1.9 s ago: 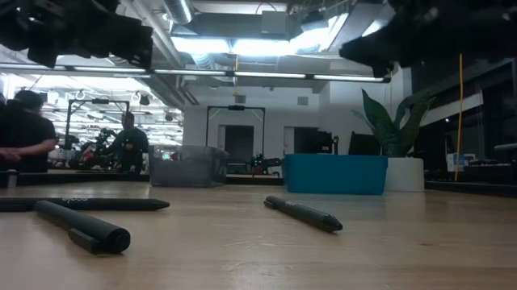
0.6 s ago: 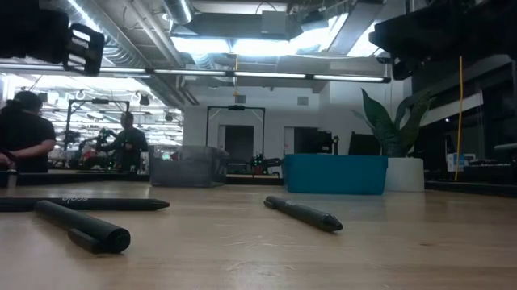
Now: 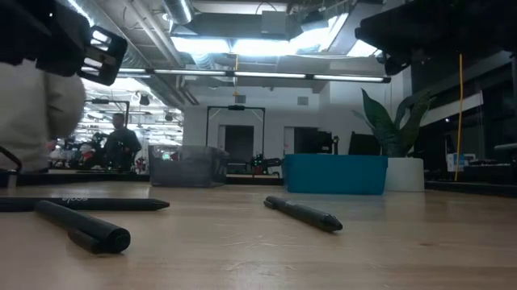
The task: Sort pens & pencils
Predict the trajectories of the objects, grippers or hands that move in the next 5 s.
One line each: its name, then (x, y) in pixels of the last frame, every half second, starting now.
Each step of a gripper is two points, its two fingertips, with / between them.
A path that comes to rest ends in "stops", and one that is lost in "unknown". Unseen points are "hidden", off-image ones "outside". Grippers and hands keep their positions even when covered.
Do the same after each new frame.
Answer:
black pen: (81, 205) (81, 205) (81, 205) (81, 205) (81, 205) (81, 205) (82, 205) (82, 205) (84, 204) (89, 204) (98, 170)
black pen: (82, 226) (82, 226) (82, 226) (82, 226) (82, 226) (91, 224) (103, 222) stops
robot's left gripper: (79, 55)/(57, 48) (90, 89)/(73, 83) (90, 131)/(78, 127) (94, 160)/(78, 156) (89, 164)/(73, 159) (89, 196)/(69, 195) (93, 214)/(77, 215) (86, 226)/(70, 228) (80, 228)/(72, 229) (90, 225)/(89, 225) (101, 198)/(100, 198)

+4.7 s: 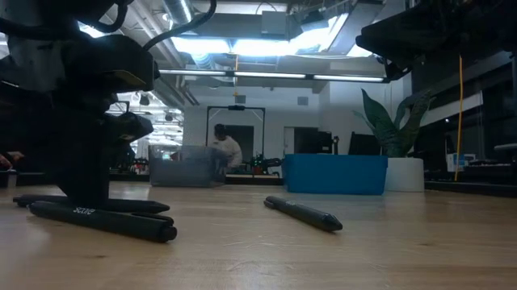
black pen: (91, 204) (102, 148) (113, 92) (128, 38) (97, 24) (124, 43) (150, 69) (176, 95) (183, 101) (190, 116) (188, 131)
robot's left gripper: (97, 214)/(95, 214) (107, 178)/(106, 178) (118, 98)/(117, 98) (132, 41)/(131, 41) (114, 8)/(113, 7) (128, 41)/(127, 40) (163, 72)/(163, 71) (180, 91)/(180, 91) (187, 100)/(187, 100) (194, 113)/(194, 113) (189, 134)/(189, 134)
robot's right gripper: (362, 34)/(356, 41) (362, 35)/(356, 42) (362, 36)/(356, 43) (362, 41)/(357, 47) (363, 43)/(357, 49) (362, 41)/(357, 47) (356, 47)/(352, 52) (350, 53)/(348, 57) (339, 67)/(338, 69) (331, 72)/(331, 74) (330, 80)/(330, 81)

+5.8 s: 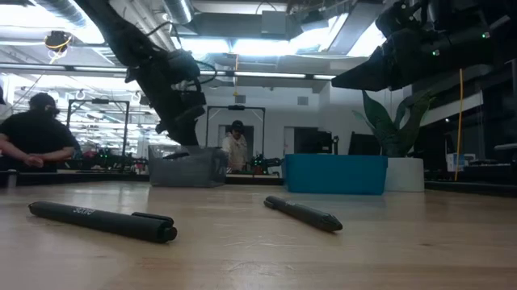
black pen: (186, 154) (186, 165) (187, 175) (187, 180) stops
robot's left gripper: (196, 153)/(196, 153) (193, 156)/(194, 155) (193, 155)/(195, 155) (222, 97)/(221, 94) (195, 33)/(190, 30) outside outside outside outside (96, 27)/(63, 14) (138, 113)/(121, 113)
robot's right gripper: (331, 82)/(331, 83) (331, 82)/(331, 83) (331, 82)/(331, 83) (330, 79)/(330, 80) (333, 68)/(331, 71) (342, 39)/(338, 44) (356, 16)/(351, 22) (366, 11)/(359, 19) (365, 14)/(359, 22) stops

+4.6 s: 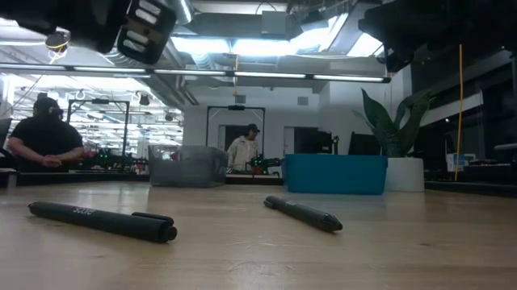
black pen: (103, 222) (103, 222) (103, 222) (103, 222) (103, 222) (107, 221) (120, 216) (138, 168) (120, 82) (112, 19) (111, 12)
robot's left gripper: (99, 30)/(67, 18) (127, 116)/(109, 115) (113, 148)/(92, 148) (102, 185)/(78, 186) (86, 227)/(59, 231) (82, 244)/(60, 247) (87, 242)/(83, 243) (120, 168)/(118, 168) (103, 87)/(101, 86) (108, 22)/(106, 22) (118, 12)/(116, 11)
robot's right gripper: (365, 17)/(359, 24) (365, 18)/(359, 26) (365, 18)/(359, 26) (366, 20)/(359, 28) (366, 20)/(359, 28) (367, 19)/(360, 27) (371, 15)/(364, 23) (371, 19)/(365, 28) (372, 24)/(365, 32) stops

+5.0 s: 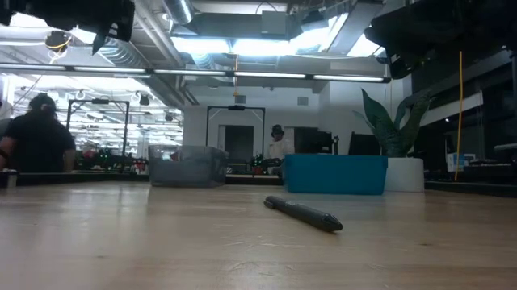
black pen: (111, 12) (123, 19) (159, 37) (180, 62) (195, 83) (201, 100) (202, 115) (196, 141) (194, 162) (194, 175) (194, 179)
robot's left gripper: (118, 12)/(116, 11) (126, 23)/(125, 22) (158, 47)/(157, 47) (178, 64)/(178, 64) (190, 93)/(190, 93) (199, 103)/(199, 103) (200, 121)/(200, 121) (190, 140)/(190, 140) (190, 162)/(190, 162) (191, 160)/(193, 160) (203, 106)/(203, 104)
robot's right gripper: (372, 26)/(365, 34) (371, 26)/(364, 34) (366, 31)/(361, 38) (358, 38)/(353, 44) (349, 45)/(346, 50) (349, 47)/(346, 51) (339, 57)/(337, 61) (334, 64)/(333, 67) stops

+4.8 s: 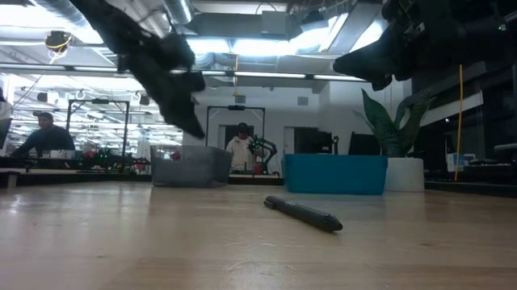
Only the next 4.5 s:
robot's left gripper: (200, 140)/(201, 139) (182, 52)/(180, 48) (142, 27)/(133, 22) outside (88, 20)/(72, 15) (57, 8)/outside outside stops
robot's right gripper: (334, 64)/(333, 68) (333, 56)/(332, 60) (331, 34)/(329, 39) (321, 20)/(320, 27) (280, 12)/(284, 23) (258, 73)/(268, 85) (288, 146)/(301, 153) (298, 156)/(309, 163) (284, 163)/(295, 168) (292, 182)/(304, 187)

